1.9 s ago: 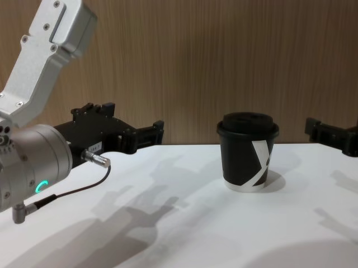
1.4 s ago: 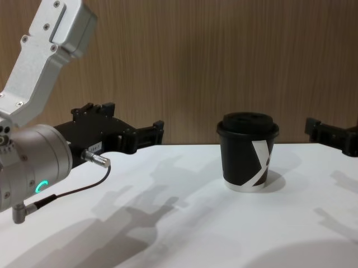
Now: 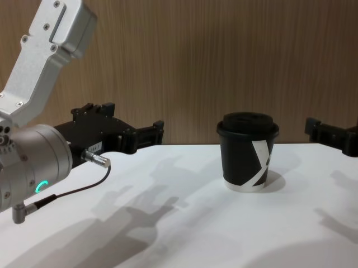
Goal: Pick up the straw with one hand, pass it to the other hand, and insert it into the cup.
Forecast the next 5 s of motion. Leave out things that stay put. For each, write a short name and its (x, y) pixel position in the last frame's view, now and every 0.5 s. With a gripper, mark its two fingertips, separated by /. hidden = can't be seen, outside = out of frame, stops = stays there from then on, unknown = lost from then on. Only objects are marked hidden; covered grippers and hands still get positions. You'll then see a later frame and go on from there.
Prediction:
right gripper: (309, 126)/(357, 114) (316, 130)/(357, 119) (323, 134)/(357, 123) outside outside outside outside outside outside outside outside

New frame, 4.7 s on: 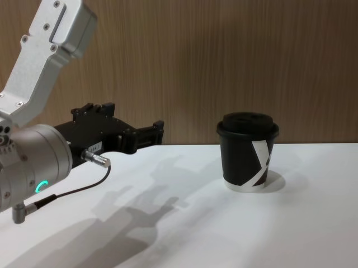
white straw: hidden hidden hidden hidden hidden hidden hidden hidden (357, 131) (357, 95) (333, 64)

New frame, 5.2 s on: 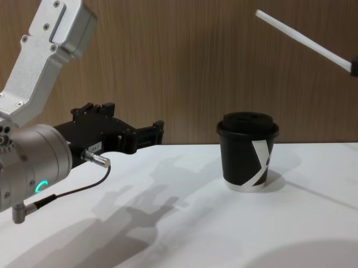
white straw: (323, 51) (309, 37) (294, 23) (290, 19) (289, 18) stops
left gripper: (111, 108)/(160, 128) (115, 101)/(165, 120) (120, 94)/(169, 112) (125, 66)/(172, 70) (130, 34)/(174, 20) (149, 21)/(179, 0) (177, 22)/(187, 0) (201, 14)/(208, 0) (218, 7)/(227, 0) (228, 4)/(236, 0) (230, 2)/(237, 0)
right gripper: (355, 69)/(357, 64) (337, 53)/(340, 47) (320, 37)/(323, 31) (315, 32)/(318, 26) (313, 30)/(316, 24) stops

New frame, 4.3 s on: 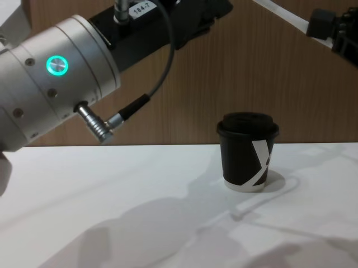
white straw: (289, 17) (290, 17) (290, 16) (291, 16) (293, 15) (291, 19) (284, 15) (277, 3) (265, 0) (255, 1) (249, 12)
left gripper: (227, 4)/(236, 0) (229, 3)/(237, 0) (231, 1)/(237, 0) (234, 0)/(238, 0) (234, 0)/(238, 0) (239, 0)/(243, 0) (242, 0)/(246, 0) outside outside outside outside
right gripper: (312, 29)/(315, 23) (312, 29)/(315, 23) (312, 29)/(315, 23) (312, 29)/(315, 23) (304, 33)/(315, 15) (297, 41)/(317, 7) (294, 47)/(320, 2) stops

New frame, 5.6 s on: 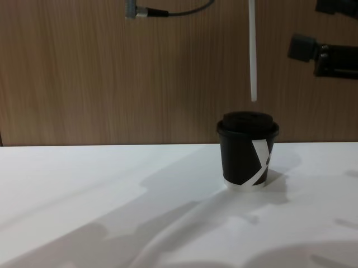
white straw: (252, 21) (254, 24) (256, 27) (255, 33) (255, 39) (255, 45) (256, 52) (256, 64) (256, 80) (261, 103) (262, 108)
left gripper: outside outside (257, 0)/(262, 0) (257, 0)/(262, 0) (257, 4)/(263, 5) (257, 9)/(263, 11) (257, 15)/(263, 18) (257, 27)/(263, 30) (257, 45)/(263, 47) (252, 51)/(267, 56) (244, 53)/(277, 59)

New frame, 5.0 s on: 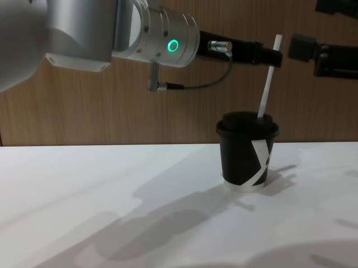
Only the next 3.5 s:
left gripper: (244, 53)/(277, 59) (233, 55)/(288, 62) (227, 58)/(285, 65) (229, 55)/(279, 61) (228, 51)/(277, 57) (228, 48)/(277, 54) (229, 47)/(279, 53) (229, 46)/(280, 52)
right gripper: (294, 47)/(321, 2) (296, 32)/(324, 0) (298, 8)/(335, 0) (295, 10)/(339, 1) (293, 12)/(339, 8) (294, 14)/(341, 14) (298, 17)/(345, 17) (300, 18)/(348, 18)

